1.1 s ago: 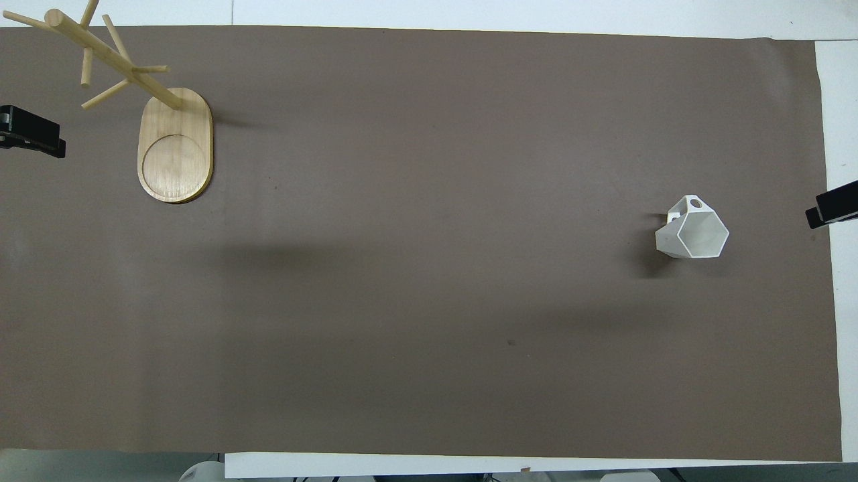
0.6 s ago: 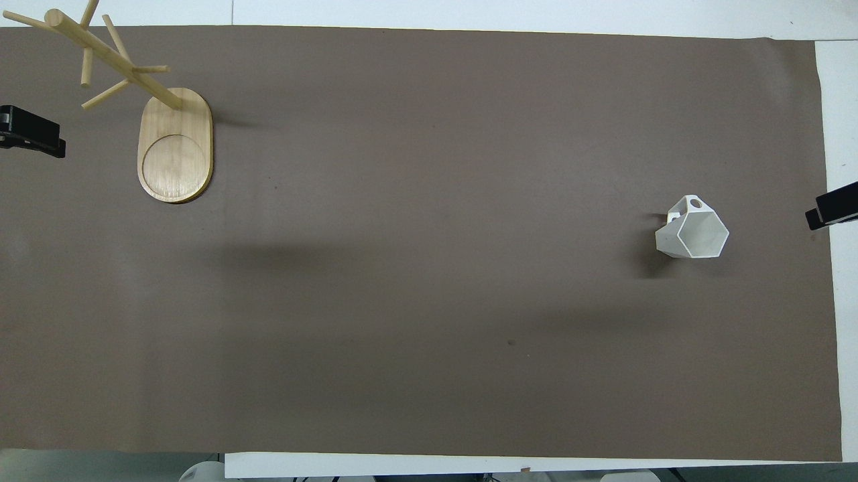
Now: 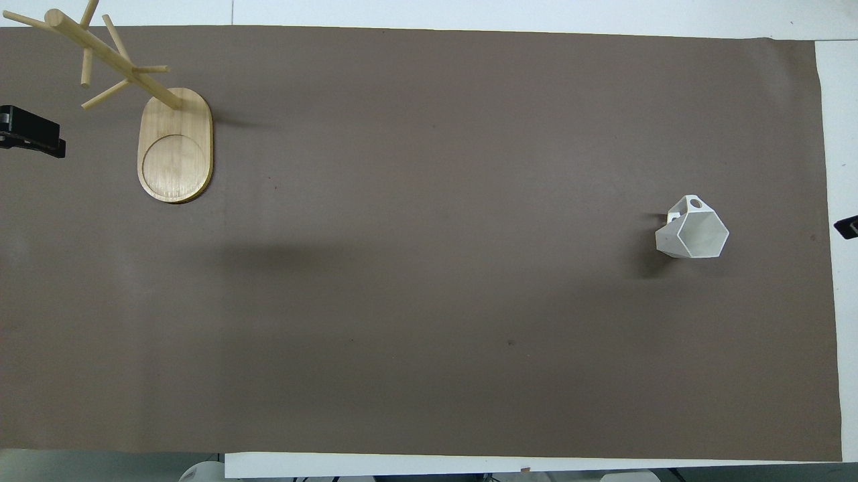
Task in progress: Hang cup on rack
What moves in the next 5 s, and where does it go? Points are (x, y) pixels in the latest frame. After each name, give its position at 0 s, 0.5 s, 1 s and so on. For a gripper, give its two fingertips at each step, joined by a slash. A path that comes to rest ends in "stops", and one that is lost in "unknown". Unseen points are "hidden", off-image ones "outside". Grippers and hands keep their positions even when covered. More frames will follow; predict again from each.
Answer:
white hexagonal cup: (692, 229) (692, 229) (692, 229) (691, 229) (690, 230) (687, 233) (664, 225) (568, 191) (465, 166) (430, 166) (432, 166)
robot's left gripper: (54, 148)/outside (54, 148)/outside (54, 148)/outside (54, 148)/outside (54, 148)/outside (54, 148)/outside (68, 154)/outside (93, 168)/(18, 169) (337, 187)/(271, 198) (397, 170)/(343, 185) (410, 168)/(374, 181)
robot's right gripper: outside/(843, 228) (845, 174)/(837, 221) (732, 190)/(738, 237) (702, 216)/(707, 265) (697, 218)/(701, 267) (668, 218)/(673, 266) (650, 226)/(656, 266) (548, 177)/(554, 220) (432, 157)/(426, 201) (419, 156)/(411, 200) (420, 156)/(412, 200)

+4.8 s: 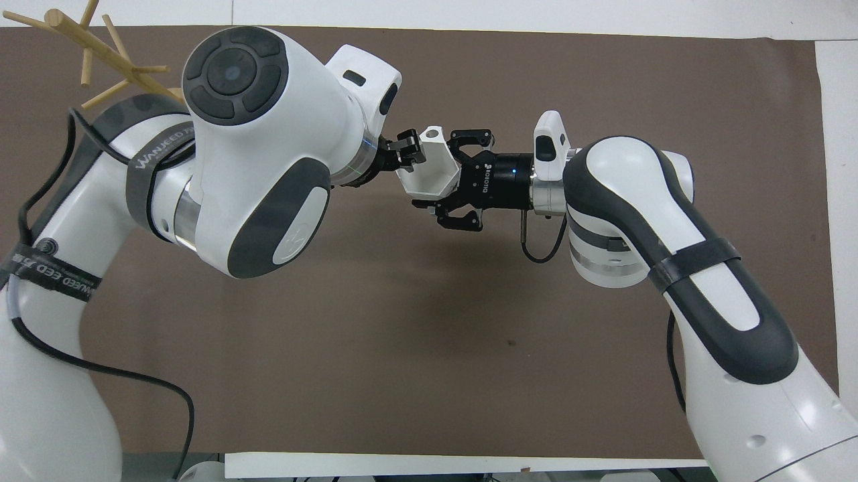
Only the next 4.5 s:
white hexagonal cup: (432, 166) (433, 166) (432, 163) (424, 157) (315, 76) (236, 89) (192, 89) (178, 95) (169, 97) (164, 98)
robot's left gripper: (404, 164)/(354, 179) (407, 177)/(399, 180) (405, 177)/(402, 178) (397, 167)/(393, 168) (291, 95)/(289, 97) (210, 113)/(208, 115) (170, 108)/(168, 110) (156, 114)/(154, 118) (138, 111)/(115, 142) (67, 163)/(1, 185)
robot's right gripper: (420, 156)/(412, 200) (421, 155)/(413, 200) (423, 153)/(414, 200) (501, 135)/(496, 191) (639, 155)/(639, 207) (747, 157)/(722, 200) (839, 202)/(775, 219) outside/(822, 211) outside/(807, 213) outside/(806, 217)

